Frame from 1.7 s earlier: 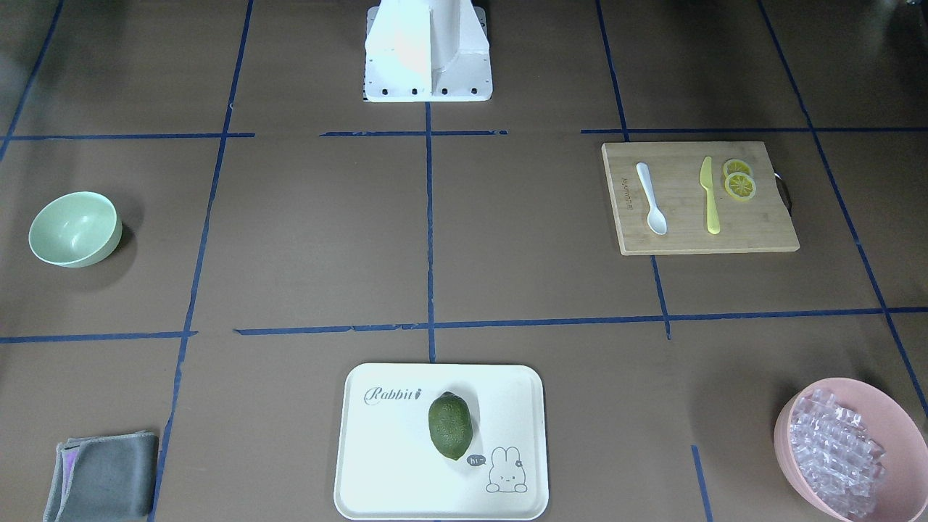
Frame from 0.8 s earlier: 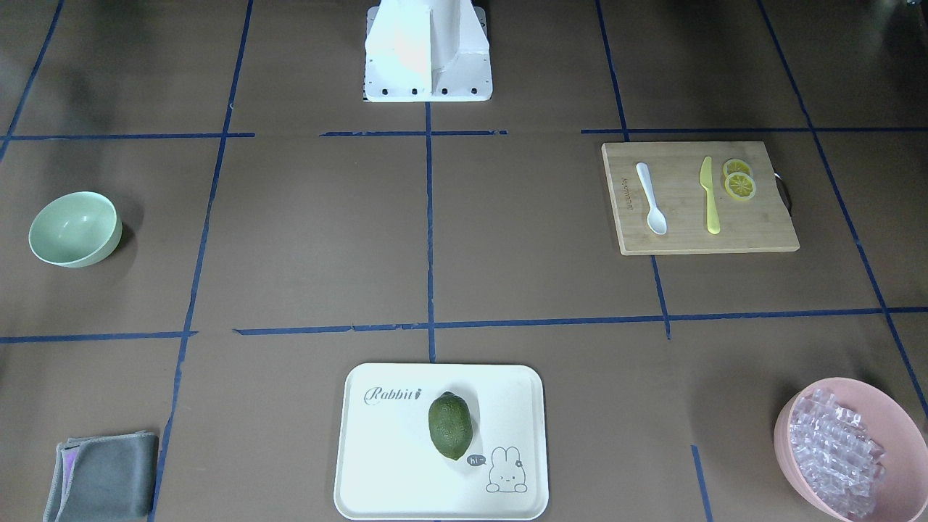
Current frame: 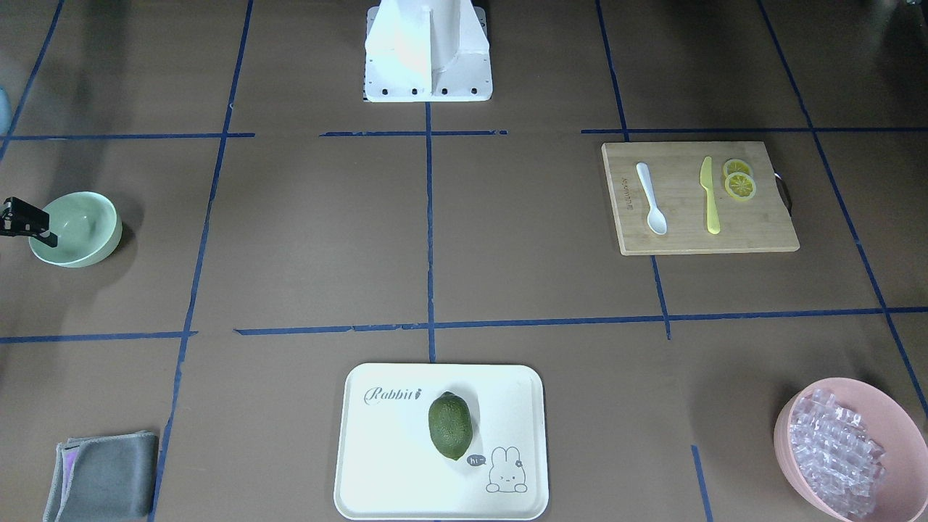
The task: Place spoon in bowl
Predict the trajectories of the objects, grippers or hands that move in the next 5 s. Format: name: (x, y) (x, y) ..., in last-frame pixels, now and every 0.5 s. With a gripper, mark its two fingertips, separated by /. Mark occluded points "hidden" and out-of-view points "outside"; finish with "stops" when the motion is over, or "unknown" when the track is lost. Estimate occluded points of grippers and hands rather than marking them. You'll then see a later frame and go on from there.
light green bowl: (75, 229) (80, 229) (90, 226) (157, 227) (280, 234) (403, 241) (429, 238) (447, 236) stops
robot's right gripper: (57, 242)/(5, 258) (58, 241)/(36, 248) (49, 235)/(47, 236) (109, 244)/(107, 244) (247, 256)/(245, 257) (370, 237)/(367, 237) (414, 228)/(412, 228) (420, 230)/(402, 228) (418, 238)/(377, 231) (299, 266)/(238, 264) (86, 265)/(13, 277)

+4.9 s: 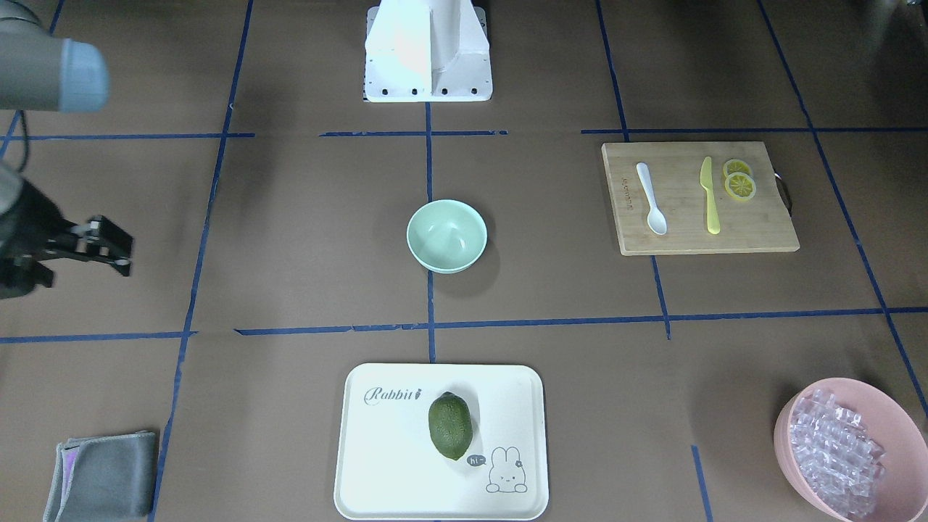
white plastic spoon: (652, 202) (652, 202) (652, 202) (652, 202) (652, 202) (652, 202) (652, 202) (652, 202) (630, 204) (601, 207) (572, 211)
robot's left gripper: outside outside outside/(890, 204) (828, 203)/(775, 198) (714, 184)/(664, 183) (681, 181)/(634, 182) (674, 184)/(630, 186) (657, 194)/(632, 195) (649, 195)/(638, 195) (644, 195)/(635, 195) (591, 201)/(582, 199)
robot's right gripper: (136, 271)/(66, 281) outside outside outside stops

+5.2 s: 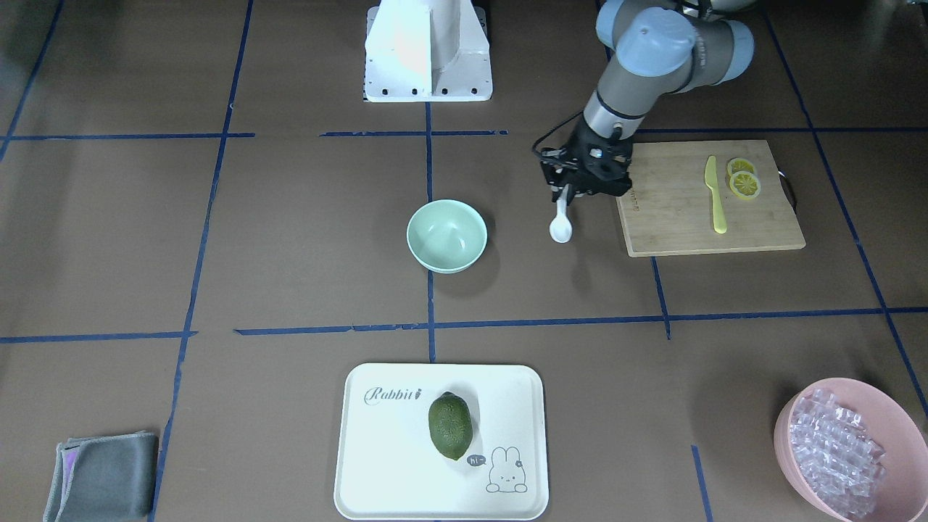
white plastic spoon: (563, 212) (502, 213) (459, 217) (452, 224) stops
robot's left gripper: (565, 204)/(555, 201) (482, 207)/(472, 204) (463, 203)/(453, 200) (459, 211)/(433, 203) (489, 218)/(439, 204) (595, 231)/(543, 213) (788, 252)/(727, 234) outside/(917, 212) outside outside outside

